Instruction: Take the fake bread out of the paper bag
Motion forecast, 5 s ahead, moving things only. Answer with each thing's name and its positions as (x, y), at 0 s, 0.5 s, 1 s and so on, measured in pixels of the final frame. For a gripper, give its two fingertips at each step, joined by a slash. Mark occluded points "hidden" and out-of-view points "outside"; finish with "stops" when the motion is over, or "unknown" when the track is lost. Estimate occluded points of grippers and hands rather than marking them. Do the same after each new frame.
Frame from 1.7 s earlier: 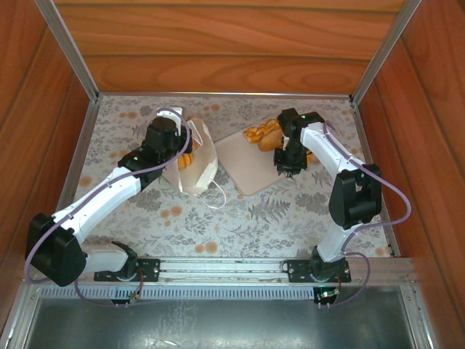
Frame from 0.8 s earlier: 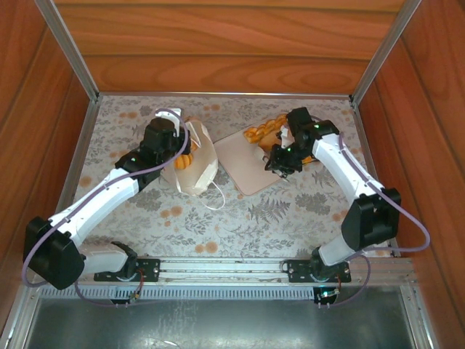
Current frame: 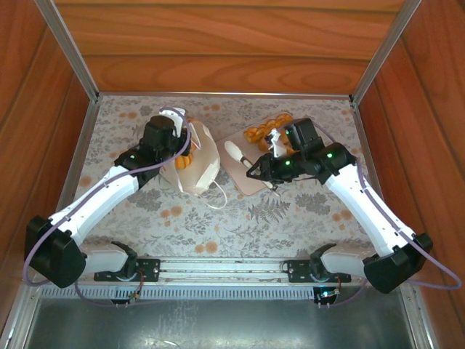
paper bag: (189, 155) (190, 152) (190, 151) (190, 151) (190, 152) (190, 152) (190, 152) (188, 150) (186, 148) (182, 147) (179, 146)
white-tipped tongs: (251, 168) (234, 175) (219, 175) (208, 167) (203, 159) (201, 157) (204, 158) (226, 163) (253, 169) (279, 173) (284, 174)
triangular pastry: (187, 145) hidden hidden hidden hidden hidden hidden hidden hidden (261, 148) (273, 156)
small croissant: (182, 159) (182, 155) (182, 153) (182, 153) (185, 154) (185, 154) (185, 155) (181, 154) (175, 152) (172, 152) (170, 152)
robot's left gripper: (185, 129)/(185, 129) (188, 128)/(188, 128) (189, 127)/(189, 127) (192, 129)/(192, 129) (194, 130)/(194, 130) (194, 131)/(194, 131) (193, 130)/(193, 130) (184, 125)/(184, 125) (176, 122)/(176, 122) (173, 122)/(173, 122) (164, 120)/(165, 120)
robot's right gripper: (248, 174)/(255, 176) (233, 188)/(240, 189) (216, 183)/(223, 185) (205, 172)/(215, 177) (200, 158)/(210, 164) (197, 157)/(205, 162) (201, 159)/(207, 163) (215, 170)/(221, 171) (244, 180)/(251, 181) (279, 178)/(287, 178) (284, 181)/(292, 180)

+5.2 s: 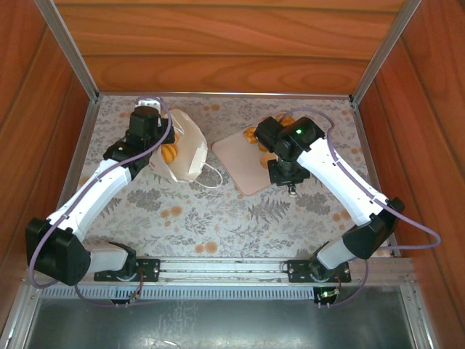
white-tipped tongs: (283, 174) (285, 181) (282, 176) (278, 171) (274, 163) (270, 158) (273, 151) (269, 155) (263, 158) (261, 161) (263, 166)
triangular pastry: (273, 159) (275, 170) (272, 169) (270, 168) (267, 166) stops
robot's right gripper: (283, 182)/(291, 181) (284, 191)/(292, 190) (285, 197)/(296, 196) (276, 187)/(289, 186) (263, 175)/(277, 174) (260, 165)/(272, 165) (265, 156)/(276, 156) (260, 162)/(271, 163) (256, 165)/(265, 165) (252, 176)/(261, 177) (256, 182)/(265, 183)

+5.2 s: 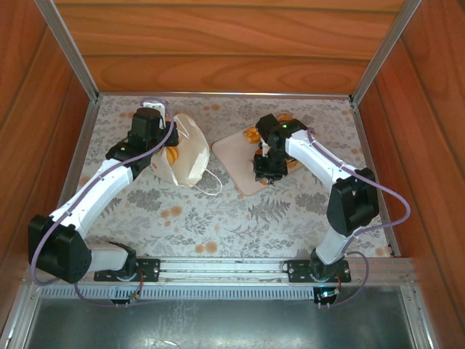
white-tipped tongs: (264, 168) (252, 168) (230, 170) (205, 165) (199, 165) (194, 164) (194, 165) (196, 166) (196, 163) (204, 164) (216, 166)
small croissant: (170, 154) (171, 154) (174, 153) (177, 153) (180, 154) (181, 152) (183, 151) (184, 151) (184, 150) (190, 149) (200, 146)
robot's left gripper: (172, 124)/(172, 124) (174, 125)/(174, 125) (179, 123)/(179, 123) (184, 125)/(184, 125) (184, 127)/(185, 127) (188, 132)/(188, 132) stops
robot's right gripper: (256, 180)/(266, 181) (251, 171)/(260, 172) (226, 180)/(235, 180) (203, 173)/(214, 172) (197, 174)/(209, 174) (191, 174)/(202, 178) (191, 169)/(201, 174) (194, 173)/(205, 178) (194, 170)/(204, 175) (202, 172)/(209, 174) (214, 174)/(221, 174)

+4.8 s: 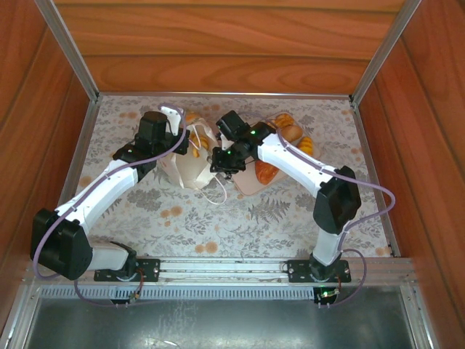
white-tipped tongs: (213, 164) (221, 169) (249, 177) (250, 170) (250, 164) (252, 160) (253, 159) (242, 161) (248, 160) (252, 162) (254, 166)
small croissant: (199, 145) (201, 146) (228, 149) (233, 150) (238, 150) (240, 150) stops
robot's left gripper: (189, 132)/(189, 132) (186, 127)/(186, 127) (183, 123)/(183, 123) (177, 123)/(177, 123) (177, 123)/(177, 124) (177, 123)/(177, 123) (176, 123)/(176, 123) (175, 124)/(175, 124) (175, 125)/(175, 125) (175, 125)/(175, 125) (176, 133)/(176, 133)
robot's right gripper: (211, 171)/(218, 172) (217, 176)/(224, 176) (247, 183)/(255, 183) (260, 172)/(268, 170) (256, 168)/(264, 163) (255, 169)/(265, 160) (254, 163)/(264, 157) (238, 174)/(245, 171) (245, 170)/(252, 169) (248, 173)/(255, 172) (254, 169)/(262, 169)

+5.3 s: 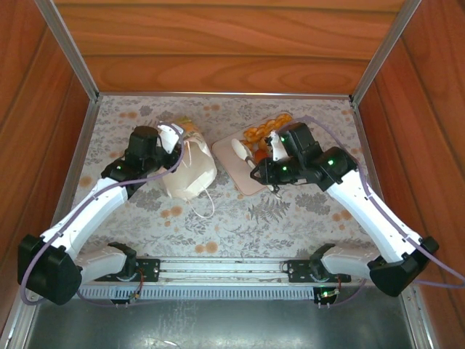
white-tipped tongs: (256, 169) (254, 171) (251, 172) (227, 174) (207, 176) (202, 173) (197, 171) (193, 170) stops
robot's left gripper: (181, 145)/(182, 145) (179, 148)/(179, 148) (183, 141)/(183, 141) (185, 135)/(185, 135) (185, 134)/(185, 134) (188, 135)/(188, 135) (189, 135)/(189, 135) (190, 136)/(190, 136) stops
robot's right gripper: (252, 175)/(260, 175) (255, 172)/(263, 172) (248, 181)/(255, 179) (227, 195)/(235, 192) (203, 183)/(211, 181) (192, 181)/(201, 179) (188, 178)/(200, 175) (191, 180)/(202, 177) (194, 183)/(205, 180) (190, 180)/(202, 177) (194, 179)/(199, 177)

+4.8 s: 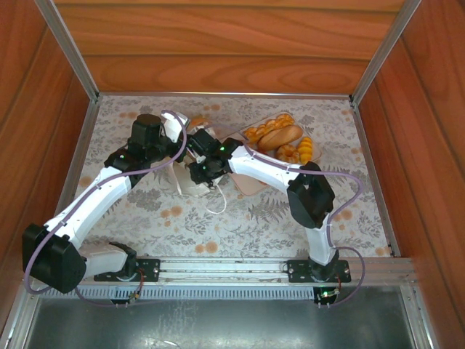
white-tipped tongs: (191, 169) (193, 170) (193, 171) (189, 173) (189, 174) (189, 173) (195, 171) (202, 173) (211, 179) (227, 183) (243, 184)
striped oblong bread roll: hidden hidden hidden hidden hidden hidden hidden hidden (184, 152) (195, 154) (212, 154)
robot's left gripper: (193, 137)/(193, 137) (192, 137)/(192, 137) (193, 138)/(193, 138) (193, 139)/(193, 139) (192, 140)/(192, 140) (191, 139)/(192, 139) (191, 139)/(191, 139) (186, 136)/(186, 136) (180, 131)/(180, 131) (175, 128)/(176, 128) (172, 127)/(172, 127)
robot's right gripper: (192, 179)/(201, 177) (194, 178)/(200, 177) (195, 182)/(206, 179) (189, 184)/(200, 181) (189, 185)/(199, 181) (193, 183)/(200, 180) (195, 182)/(203, 179) (200, 180)/(207, 178) (210, 187)/(217, 186) (221, 193)/(227, 193) (247, 188)/(252, 189)

